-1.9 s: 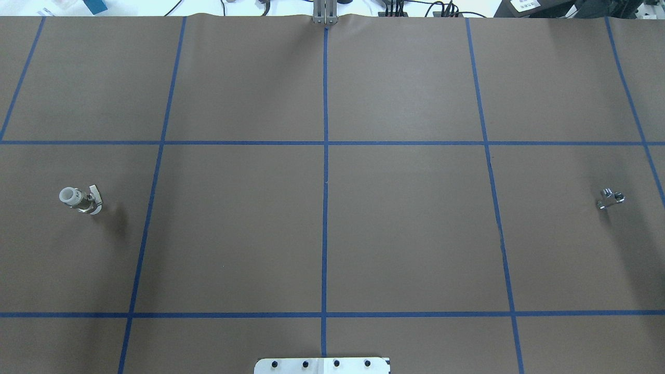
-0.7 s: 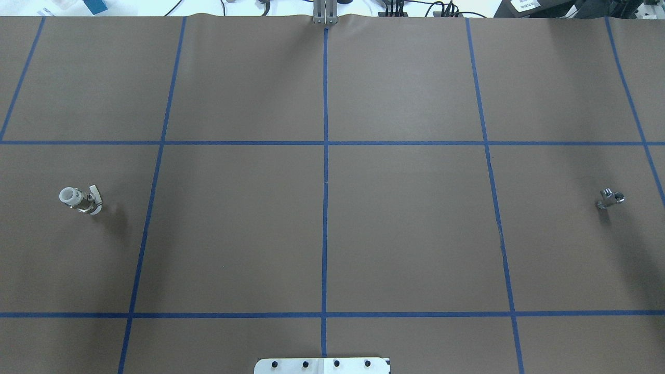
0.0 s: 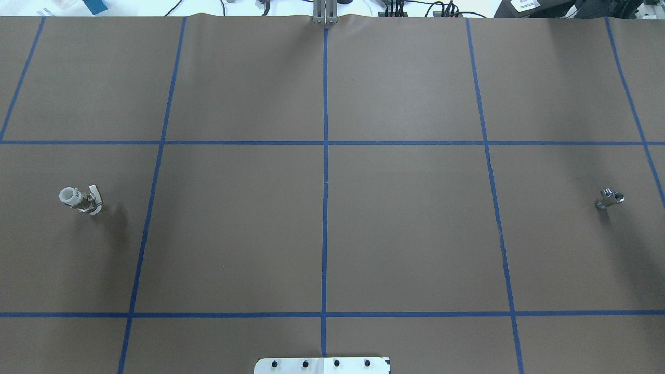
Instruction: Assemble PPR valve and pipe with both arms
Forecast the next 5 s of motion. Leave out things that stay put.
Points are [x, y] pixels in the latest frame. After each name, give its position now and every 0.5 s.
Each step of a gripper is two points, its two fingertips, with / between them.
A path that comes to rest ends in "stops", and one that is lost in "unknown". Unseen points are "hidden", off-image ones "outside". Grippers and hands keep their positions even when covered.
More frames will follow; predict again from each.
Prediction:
white PPR valve with handle: [82, 201] [82, 201] [82, 201] [82, 201] [82, 201] [82, 201] [82, 200] [86, 198] [122, 180] [173, 170] [248, 175]
robot's left gripper: outside outside/[0, 125] [32, 149]/[63, 161] [59, 173]/[91, 185] [65, 187]/[97, 200] [67, 190]/[94, 202] [69, 192]/[93, 202] [75, 193]/[90, 200] [95, 178]/[111, 183] [169, 159]/[187, 163] [260, 171]/[279, 173]

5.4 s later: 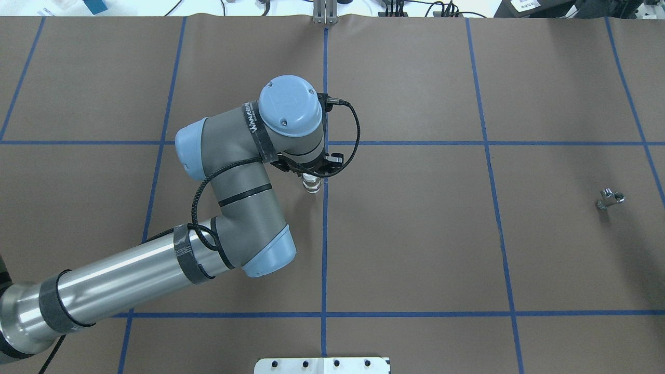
white PPR valve with handle: [311, 180] [325, 186] [327, 188] stops
robot's left gripper: [303, 173]/[322, 175] [317, 181]/[336, 183] [318, 184]/[337, 185] [318, 186]/[340, 189] [304, 177]/[345, 183] [207, 164]/[250, 180] [29, 116]/[70, 145] outside outside stops
robot's right gripper: outside outside outside outside outside outside outside outside [651, 181]/outside [615, 197]/[651, 188] [602, 200]/[636, 190]

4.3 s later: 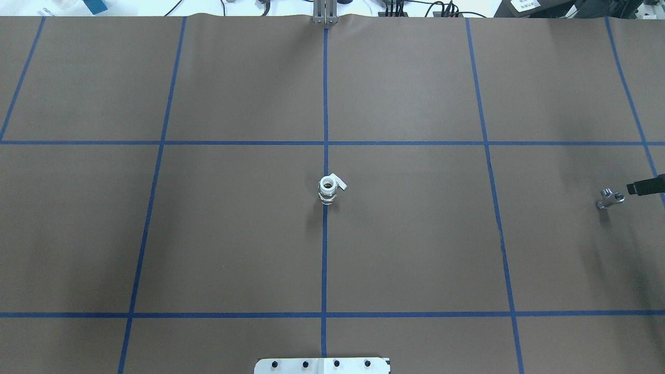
chrome tee pipe fitting: [610, 198] [610, 198] [610, 198] [609, 198] [605, 196] [600, 194] [592, 188] [563, 162] [534, 135] [460, 130] [387, 133]
robot's right gripper: [627, 191]/[664, 183] [607, 202]/[642, 192] [595, 195]/[626, 187] [595, 197]/[623, 189] [598, 200]/[625, 193] [599, 199]/[609, 196] [587, 189]/[596, 186] [550, 157]/[560, 155] [512, 126]/[524, 124] [426, 123]/[439, 125] [375, 129]/[388, 132]

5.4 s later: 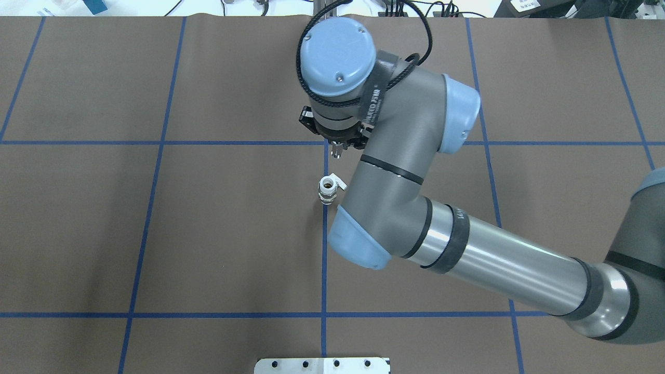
chrome tee pipe fitting: [337, 148] hidden hidden hidden hidden hidden hidden hidden hidden [328, 180] [328, 180]
robot's right gripper: [335, 141]/[347, 145] [322, 161]/[333, 165] [322, 169]/[334, 173] [321, 169]/[333, 173] [321, 171]/[333, 175] [321, 175]/[333, 179] [324, 178]/[335, 181] [322, 179]/[338, 183] [309, 170]/[349, 181] [325, 117]/[370, 128] [445, 77]/[492, 77]

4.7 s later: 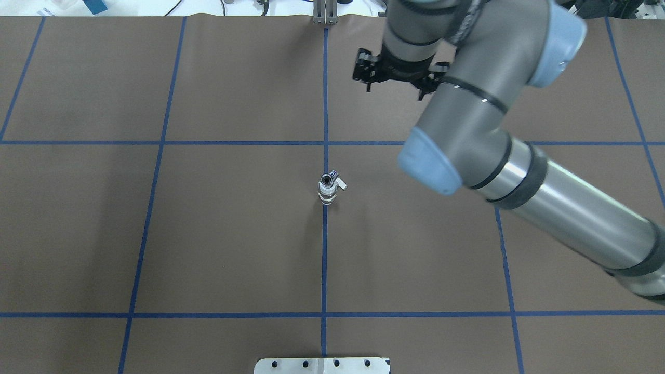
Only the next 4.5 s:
robot's right gripper: [369, 90]/[416, 98] [500, 79]/[545, 75] [635, 95]/outside outside outside outside stops

